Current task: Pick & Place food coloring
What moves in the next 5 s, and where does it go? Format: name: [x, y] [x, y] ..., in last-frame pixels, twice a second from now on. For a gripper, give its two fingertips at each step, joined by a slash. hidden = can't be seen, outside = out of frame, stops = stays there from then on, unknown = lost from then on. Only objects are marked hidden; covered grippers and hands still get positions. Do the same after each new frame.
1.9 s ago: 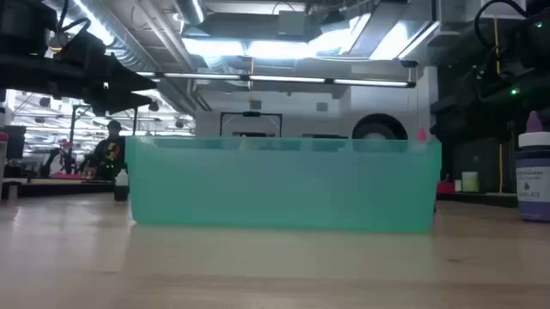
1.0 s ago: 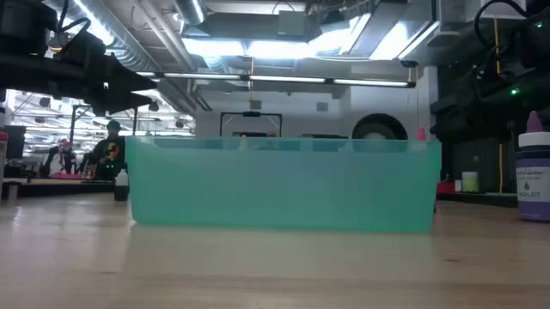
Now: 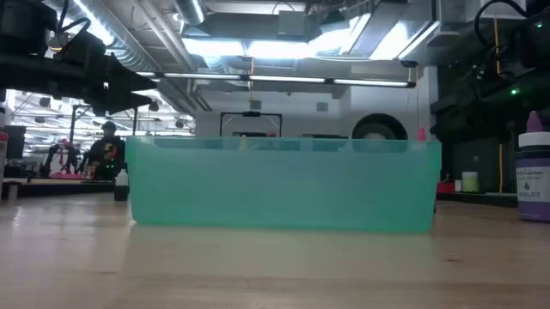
robot's right gripper: [433, 137]/[440, 141] [433, 137]/[439, 141] [433, 137]/[439, 141] [424, 122]/[430, 131] [418, 51]/[422, 71] outside/[412, 5] outside outside [312, 2]/[319, 11] [303, 61]/[309, 64] [302, 105]/[306, 105]

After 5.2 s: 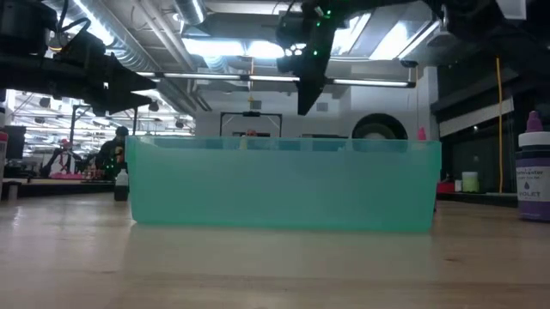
robot's right gripper: [303, 117]/[306, 118] [311, 148]/[314, 148] [313, 171]/[315, 170] [315, 187]/[317, 186] [315, 193]/[317, 192] [316, 195]/[316, 195] [318, 195]/[319, 195] [319, 195]/[320, 194] [315, 194]/[317, 194] [314, 194]/[315, 194] [313, 187]/[314, 187]

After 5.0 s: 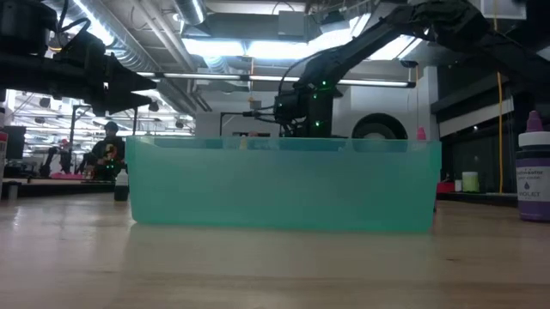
small red food coloring bottle: hidden hidden [309, 98] [318, 97] [334, 116] [350, 144] [366, 169] [382, 187] [379, 195] stops
robot's right gripper: [313, 187]/[314, 187] [300, 146]/[301, 146] [304, 106]/[306, 108] [320, 95]/[320, 98] [335, 118]/[334, 121] [342, 133]/[340, 136] [361, 166]/[357, 168] [374, 194]/[369, 194] [372, 202]/[367, 201] [374, 204]/[368, 203] [371, 204]/[363, 202]

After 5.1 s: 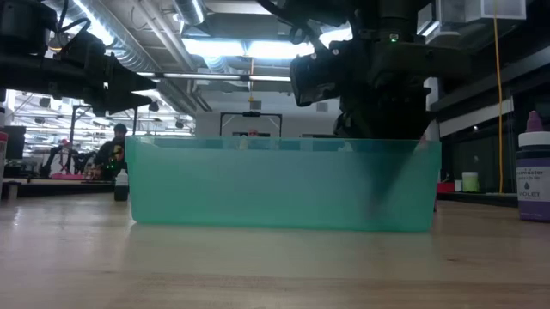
robot's right gripper: [371, 204]/[363, 203] [370, 183]/[362, 184] [364, 126]/[354, 136] [329, 62]/[330, 80] [318, 94]/[316, 99] [318, 133]/[314, 135] [330, 161]/[324, 161] [334, 177]/[327, 176] [341, 195]/[332, 192] [337, 194]/[331, 192] [335, 193]/[333, 192]

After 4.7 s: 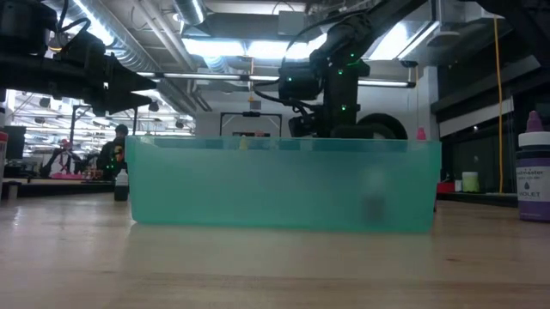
pink-labeled food coloring bottle: hidden hidden [332, 126] [332, 103] [338, 110] [339, 160] [340, 191] [344, 194] [348, 198] stops
robot's right gripper: [336, 194]/[332, 192] [335, 183]/[334, 183] [335, 138]/[333, 138] [326, 89]/[326, 92] [338, 113]/[337, 116] [334, 160]/[332, 162] [331, 191]/[329, 190] [343, 201]/[340, 200] [346, 203]/[342, 201] [349, 206]/[343, 203] [341, 172]/[335, 174]

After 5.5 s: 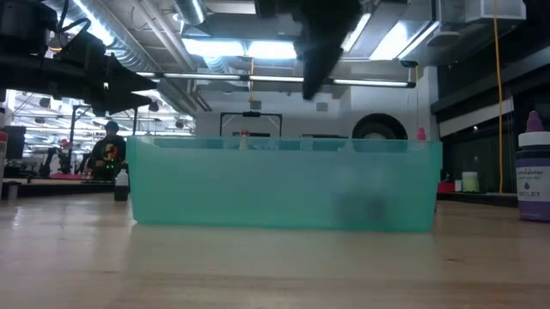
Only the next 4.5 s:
robot's right gripper: [306, 83]/[305, 96] [282, 61]/[284, 75] [282, 110]/[281, 113] [291, 154]/[290, 153] [288, 177]/[287, 175] [289, 187]/[288, 184] [290, 187]/[290, 186] [289, 177]/[289, 177] [285, 141]/[286, 141] [284, 103]/[285, 104]

